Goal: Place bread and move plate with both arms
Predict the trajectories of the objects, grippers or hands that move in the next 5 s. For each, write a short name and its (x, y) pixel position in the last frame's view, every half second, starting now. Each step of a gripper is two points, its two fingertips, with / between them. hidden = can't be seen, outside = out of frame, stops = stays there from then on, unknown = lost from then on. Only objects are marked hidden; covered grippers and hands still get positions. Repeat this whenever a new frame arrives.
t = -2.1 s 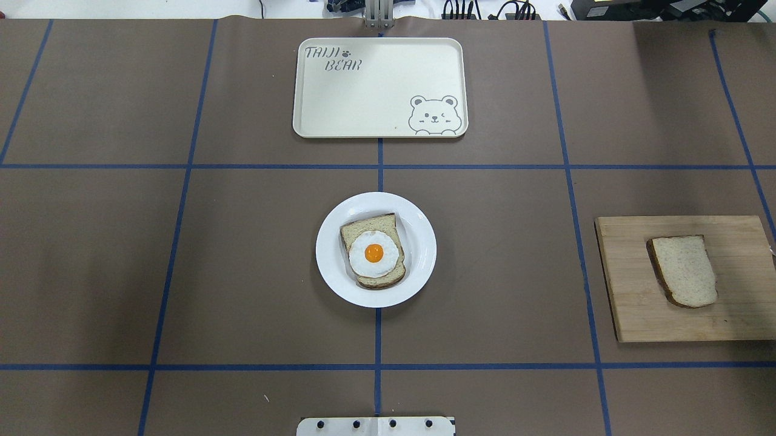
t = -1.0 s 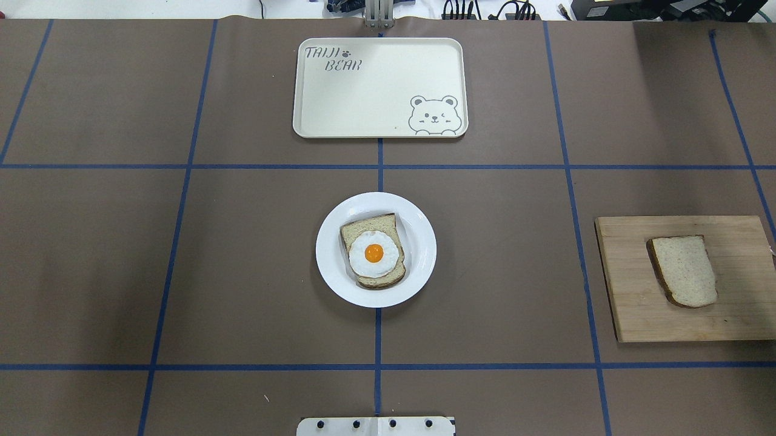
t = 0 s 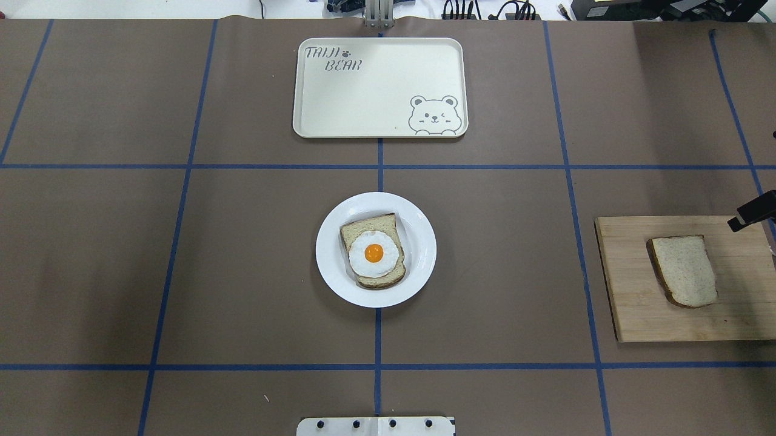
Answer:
plain bread slice: (683, 271) (683, 271) (683, 271) (683, 271) (679, 271) (674, 271) (670, 266) (647, 242) (572, 211) (487, 213) (413, 239)
robot's right gripper: (734, 227)/(773, 219) (707, 247)/(740, 242) (696, 255)/(725, 253) (696, 258)/(711, 257) (693, 259)/(707, 258) (700, 258)/(700, 258) (697, 251)/(697, 251) (680, 230)/(681, 230) (607, 181)/(608, 181) (495, 190)/(496, 190) (413, 225)/(414, 225)

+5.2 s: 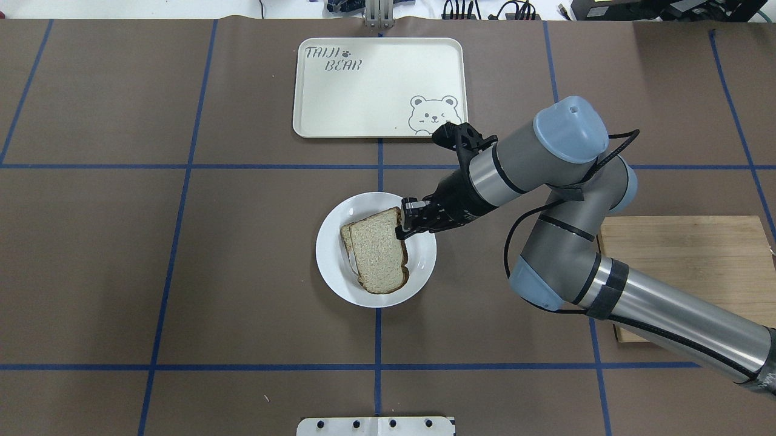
robot's left gripper: outside outside outside outside outside (103, 191)/(141, 174) (222, 237)/(257, 214) (257, 252)/(291, 227) (279, 257)/(310, 232) (295, 260)/(322, 237) (312, 268)/(335, 249)
robot's right gripper: (400, 232)/(400, 232) (393, 233)/(393, 233) (393, 234)/(394, 234) (393, 234)/(398, 234) (401, 203)/(434, 206) (496, 139)/(530, 150) (588, 147)/(620, 152) (666, 162)/(701, 158) (734, 159)/(771, 149) (760, 154)/outside (760, 151)/outside

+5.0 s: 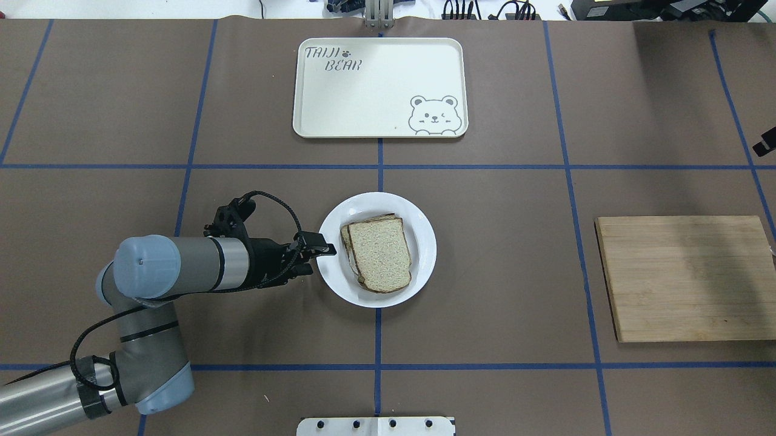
plain bread slice: (380, 254) (380, 254) (380, 254) (380, 254) (382, 254) (387, 249) (393, 238) (393, 214) (349, 143) (331, 99) (338, 82)
white round plate: (376, 249) (376, 249) (376, 249) (376, 249) (378, 249) (381, 245) (386, 234) (385, 211) (342, 144) (324, 102) (330, 86)
bread slice with fried egg: (373, 251) (373, 251) (373, 251) (374, 251) (375, 250) (379, 246) (384, 236) (382, 214) (339, 147) (321, 105) (329, 90)
robot's left gripper: (311, 268)/(334, 249) (322, 273)/(339, 259) (326, 275)/(341, 264) (331, 276)/(342, 268) (335, 278)/(342, 272) (339, 276)/(342, 273) (346, 266)/(347, 265) (346, 237)/(347, 235) (308, 173)/(309, 171) (302, 134)/(303, 132) (320, 120)/(320, 118)

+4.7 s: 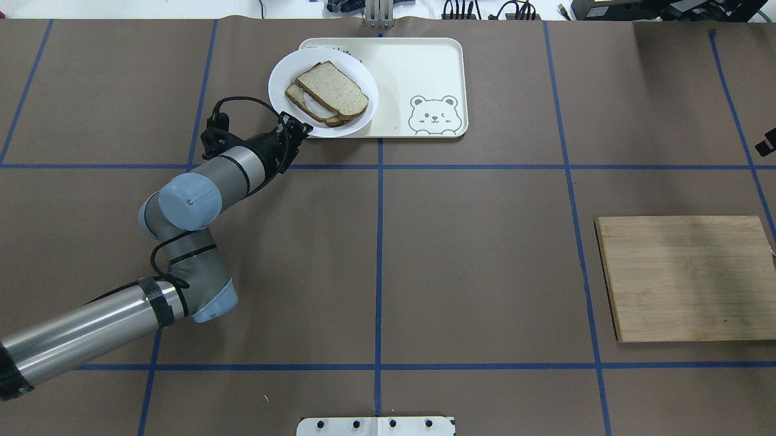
plain bread slice: (331, 90) (342, 78) stops
white round plate: (324, 92) (334, 82) stops
bread slice with fried egg: (321, 96) (333, 86) stops
robot's left gripper: (308, 128)/(308, 127) (326, 116)/(326, 114) (329, 115)/(329, 111) (319, 133)/(324, 101) (271, 145)/(277, 104) (153, 153)/(166, 117) (12, 164)/(52, 155) outside outside outside outside
robot's right gripper: (762, 151)/outside (761, 152)/outside (760, 151)/outside (757, 151)/outside (753, 149)/outside (745, 140)/outside (758, 115)/outside outside outside outside (759, 139)/outside

